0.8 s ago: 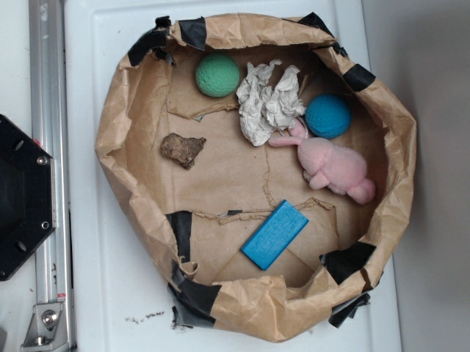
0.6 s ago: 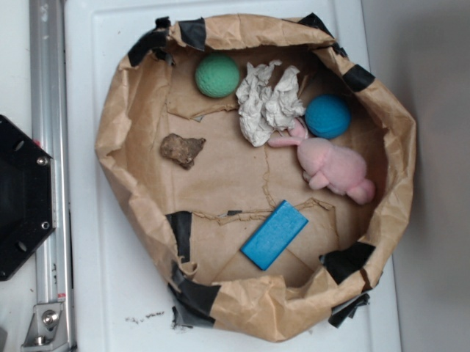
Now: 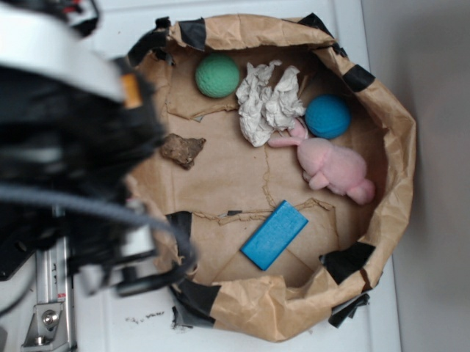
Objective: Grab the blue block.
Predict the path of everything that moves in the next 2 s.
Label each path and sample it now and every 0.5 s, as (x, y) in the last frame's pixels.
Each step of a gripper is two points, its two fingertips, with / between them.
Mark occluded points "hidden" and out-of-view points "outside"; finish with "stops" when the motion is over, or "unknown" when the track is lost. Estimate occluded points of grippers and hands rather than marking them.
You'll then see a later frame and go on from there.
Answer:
blue rectangular block: (274, 235) (274, 235) (272, 234) (268, 233) (263, 232)
black robot gripper: (92, 121)/(77, 198) (181, 119)/(164, 182) (240, 133)/(225, 185) (251, 173)/(245, 216) (263, 213)/(266, 248)

